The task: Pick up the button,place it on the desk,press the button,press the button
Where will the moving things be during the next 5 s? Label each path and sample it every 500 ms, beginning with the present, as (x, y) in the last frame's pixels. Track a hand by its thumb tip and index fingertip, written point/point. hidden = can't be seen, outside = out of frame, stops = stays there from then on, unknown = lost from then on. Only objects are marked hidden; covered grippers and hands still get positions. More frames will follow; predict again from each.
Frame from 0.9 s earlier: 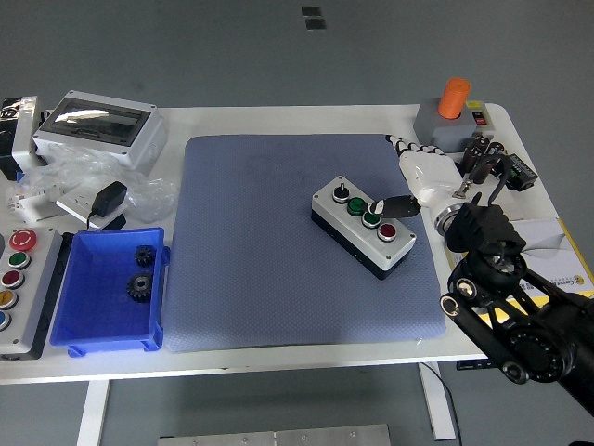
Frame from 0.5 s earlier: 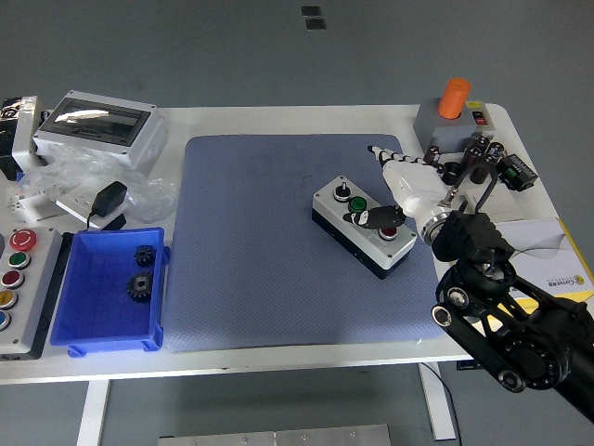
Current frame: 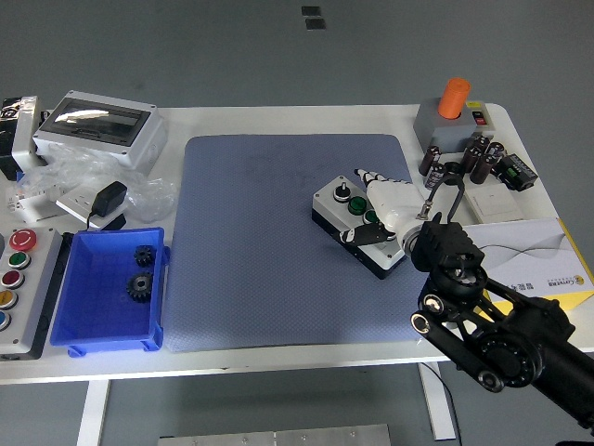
grey four-button control box: (363, 227) (361, 229) (350, 229) (314, 225) (300, 251) (303, 253) (305, 252) (302, 250) (303, 249) stops
white five-fingered robot hand: (339, 236)/(355, 172) (338, 241)/(354, 183) (327, 243)/(342, 188) (295, 246)/(297, 186) (288, 276)/(268, 219) (289, 277)/(271, 221) (291, 276)/(273, 220) (290, 273)/(271, 218) (295, 273)/(272, 221) (295, 274)/(276, 221) (297, 272)/(278, 216)

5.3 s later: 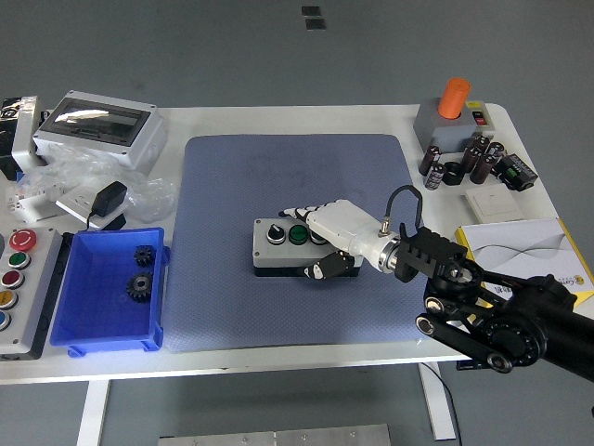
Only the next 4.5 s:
white five-fingered robot hand: (298, 271)/(279, 214) (300, 270)/(278, 205) (337, 222)/(324, 146) (357, 227)/(339, 174) (351, 236)/(330, 208) (344, 238)/(322, 226) (340, 220)/(315, 202) (357, 192)/(333, 159) (411, 187)/(396, 141) (432, 191)/(413, 138)

